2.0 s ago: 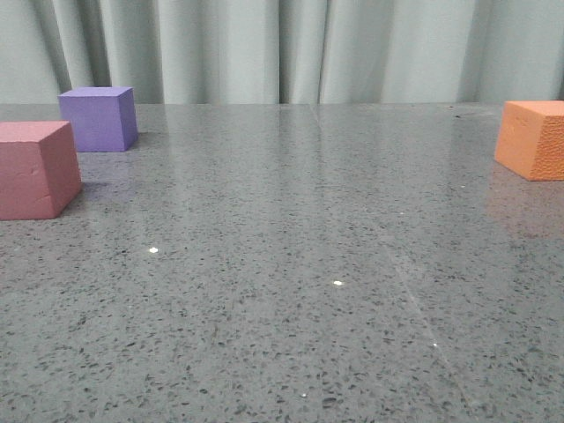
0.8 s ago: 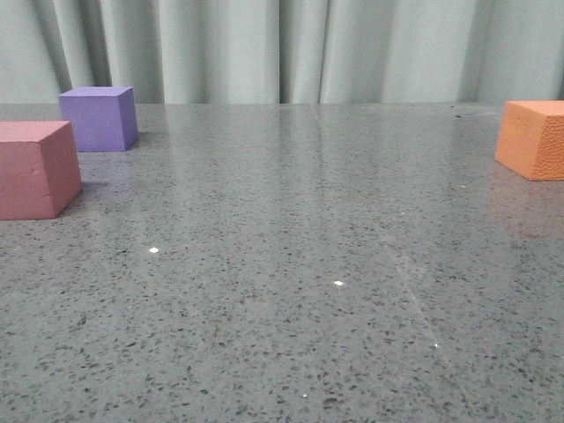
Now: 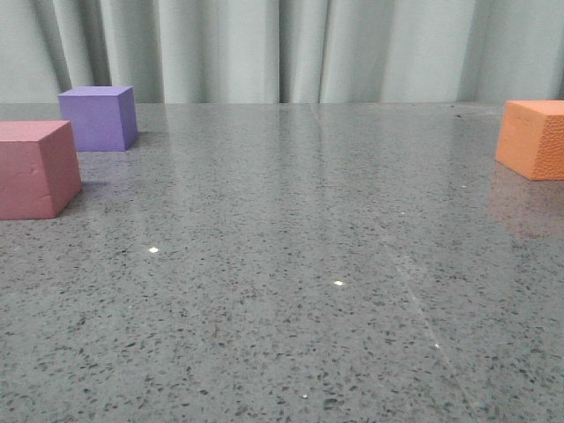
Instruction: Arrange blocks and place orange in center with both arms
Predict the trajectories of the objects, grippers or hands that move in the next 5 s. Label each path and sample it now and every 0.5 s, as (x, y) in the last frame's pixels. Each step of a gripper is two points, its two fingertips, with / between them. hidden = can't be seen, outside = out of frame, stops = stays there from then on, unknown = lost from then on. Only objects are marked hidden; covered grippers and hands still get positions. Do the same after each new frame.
orange foam block: (538, 140) (538, 140) (537, 138) (493, 116) (336, 76) (288, 127) (285, 137) stops
robot's right gripper: outside (539, 55)/outside (513, 123)/outside (497, 96)/(546, 97) (308, 53)/(355, 65) (269, 108)/(317, 114) (259, 102)/(323, 112) outside outside outside outside

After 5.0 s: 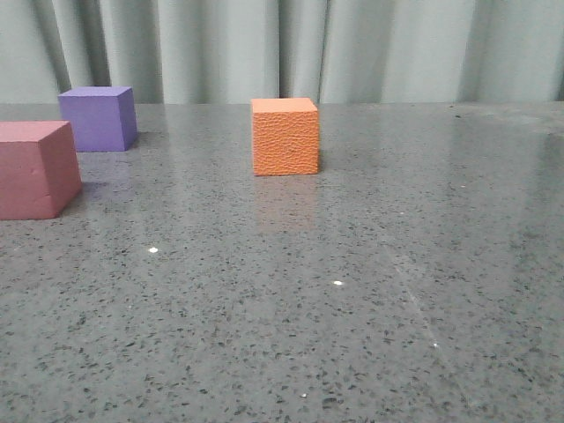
robot's left gripper: outside outside outside outside outside outside outside outside outside outside (244, 9)/outside

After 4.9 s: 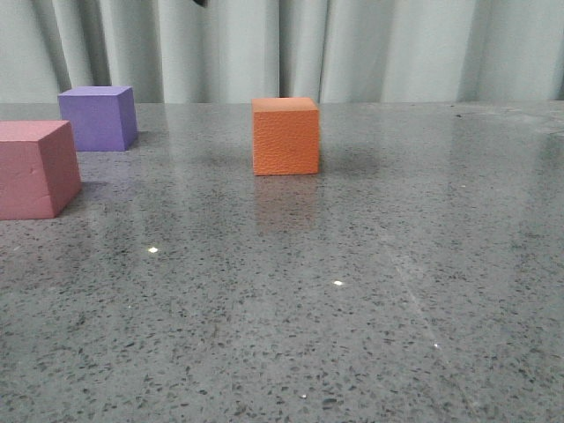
orange foam block: (285, 137) (285, 137) (285, 137) (285, 137) (226, 91) (167, 46) (107, 1) (72, 32) (45, 63) (57, 96) (67, 124)
robot's left gripper: outside (255, 47)/(326, 37) (246, 69)/(317, 62) (249, 121)/(316, 117) (266, 117)/(306, 115) (200, 9)/(236, 11) outside (11, 20)/(52, 21) (24, 35)/(63, 33) (42, 76)/(79, 75) (53, 106)/(88, 106)

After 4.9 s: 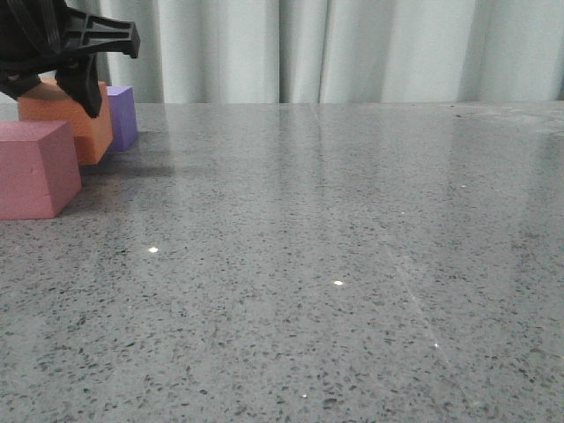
orange foam block: (66, 122) (69, 134) (69, 134) (73, 136) stops
robot's left gripper: (53, 102)/(89, 101) (57, 119)/(92, 119) (54, 119)/(103, 120) (45, 88)/(98, 88) (21, 46)/(77, 45) outside outside outside outside outside outside

